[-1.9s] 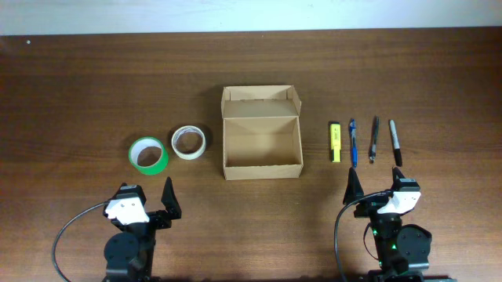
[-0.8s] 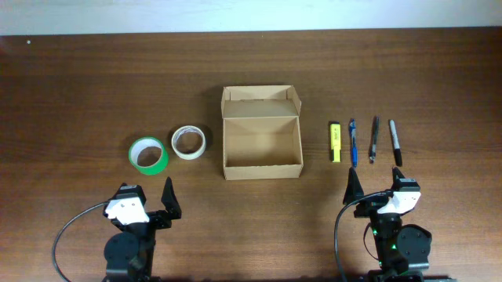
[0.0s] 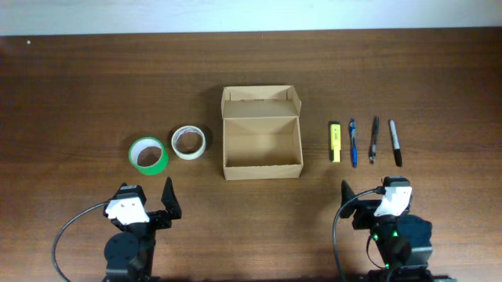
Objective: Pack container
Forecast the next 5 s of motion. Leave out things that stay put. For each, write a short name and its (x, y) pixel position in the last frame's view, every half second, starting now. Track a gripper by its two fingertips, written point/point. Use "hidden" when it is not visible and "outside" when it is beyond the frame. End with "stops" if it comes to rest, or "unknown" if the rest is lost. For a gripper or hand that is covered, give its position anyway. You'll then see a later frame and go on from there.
green tape roll: (148, 156) (148, 156) (148, 156) (148, 156) (148, 156) (148, 156) (148, 156) (149, 156) (149, 156) (152, 158) (158, 159)
robot's left gripper: (128, 186)/(168, 180) (110, 160)/(161, 160) (94, 43)/(154, 48) (111, 65)/(163, 70) (108, 71)/(161, 75) (107, 71)/(160, 75) (108, 79)/(159, 83) (130, 91)/(173, 94) (154, 140)/(188, 134) (166, 161)/(190, 155) (173, 158)/(179, 157)
robot's right gripper: (346, 183)/(383, 182) (376, 151)/(425, 148) (377, 106)/(429, 102) (388, 95)/(432, 99) (385, 97)/(421, 104) (363, 111)/(395, 117) (337, 57)/(380, 46) (356, 56)/(413, 41) (358, 64)/(415, 50) (354, 67)/(411, 54) (354, 67)/(411, 54)

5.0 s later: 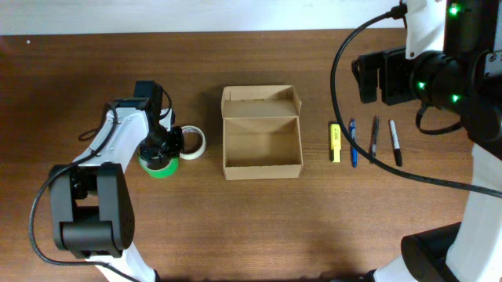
green tape roll: (158, 159) (158, 160) hidden hidden hidden hidden hidden hidden (242, 149) stops
robot's left gripper: (173, 158)/(179, 157) (174, 158)/(174, 158) (169, 154)/(170, 154) (219, 74)/(219, 74) (268, 106)/(268, 106) (275, 140)/(276, 141) (263, 159)/(263, 159) (250, 159)/(250, 159) (246, 151)/(256, 157) (151, 82)/(190, 90) (158, 146)/(179, 143)
robot's right gripper: (354, 67)/(411, 54) (354, 67)/(411, 54) (354, 67)/(410, 54) (356, 68)/(412, 54) (466, 94)/outside (452, 87)/outside (453, 90)/outside (454, 92)/outside (449, 93)/outside stops

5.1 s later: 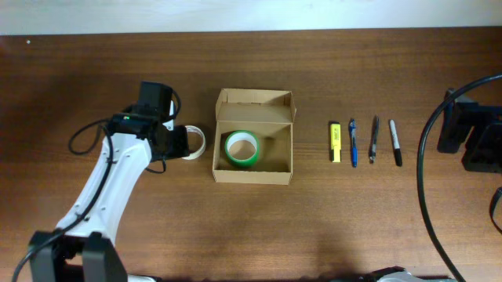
white tape roll: (188, 143) (188, 143) (188, 144) (188, 148) (184, 132) (209, 112) (272, 127) (289, 146) (277, 144) (260, 142) (251, 153)
robot's left gripper: (163, 151)/(183, 148) (171, 152)/(189, 149) (164, 152)/(175, 149) (173, 151)/(173, 151) (168, 111)/(168, 111) (191, 110)/(191, 110) (264, 126)/(264, 126) (277, 140)/(277, 140) (267, 142)/(267, 142) (250, 134)/(250, 134) (240, 151)/(240, 151)
robot's right gripper: (448, 93)/outside (450, 95)/outside (450, 96)/outside (450, 96)/outside (450, 96)/outside (484, 107)/outside outside outside outside stops

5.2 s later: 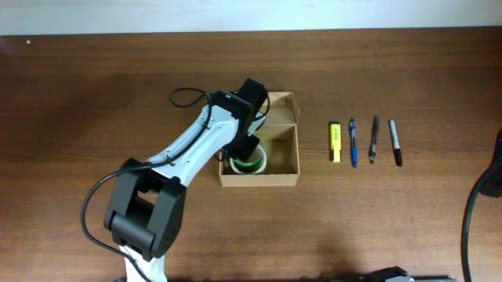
green tape roll: (247, 152) (241, 150) (235, 149) stops
white tape roll: (248, 157) (240, 157) (234, 158) (240, 164) (248, 168) (254, 169) stops
open cardboard box: (259, 140) (254, 140) (249, 140) stops
robot's left gripper: (234, 153)/(234, 153) (222, 146)/(237, 154) (217, 143)/(244, 157) (217, 132)/(246, 149) (151, 87)/(204, 101) (60, 132)/(127, 127) (53, 146)/(121, 140) (48, 153)/(117, 146) (35, 165)/(107, 156) stops
robot's right gripper: (500, 127)/outside (500, 127)/outside (500, 127)/outside (498, 123)/outside (495, 119)/outside (424, 81)/(496, 83) (382, 110)/(433, 110) (350, 147)/(389, 146) (336, 159)/(370, 158) (330, 173)/(362, 172) (332, 168)/(363, 167)

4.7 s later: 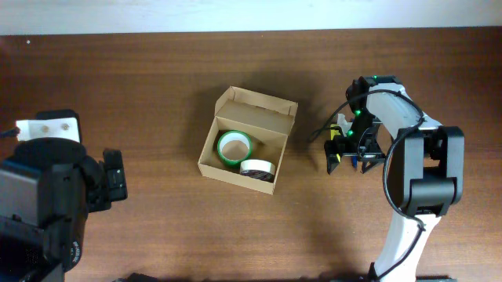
yellow highlighter: (335, 142) (335, 142) (335, 142) (335, 142) (335, 142) (335, 142) (335, 142) (336, 142) (338, 144) (360, 120) (336, 117)
robot's right gripper: (330, 173)/(361, 172) (327, 157)/(360, 154) (325, 150)/(356, 145) (326, 139)/(357, 134) (325, 143)/(354, 139) (324, 142)/(352, 138) (324, 146)/(351, 142) (330, 148)/(346, 146) (337, 147)/(338, 147) (346, 129)/(348, 128) (358, 130)/(360, 129)

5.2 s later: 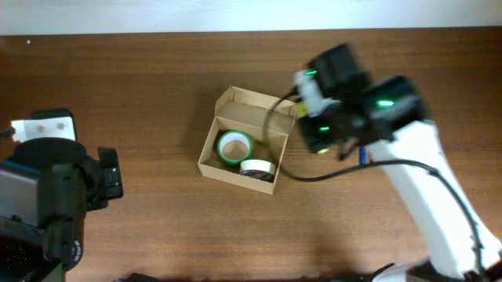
yellow highlighter: (311, 126) (246, 166) (239, 161) (263, 144) (260, 146) (249, 150) (241, 148) stops
robot's left gripper: (28, 165)/(100, 154) (28, 166)/(100, 154) (28, 166)/(100, 155) (28, 166)/(100, 155) (28, 166)/(100, 155) (28, 166)/(100, 155) (28, 166)/(100, 155) (28, 166)/(100, 155) (29, 161)/(101, 150) (42, 148)/(111, 140) (48, 143)/(116, 136)
robot's right gripper: (312, 132)/(313, 131) (249, 173)/(250, 172) (243, 167)/(244, 166) (272, 145)/(273, 144) (261, 152)/(262, 152) (256, 157)/(259, 153) (249, 167)/(264, 146) (266, 148)/(289, 125) (340, 87)/(393, 79) (399, 102)/(443, 115) (346, 149)/(379, 152)

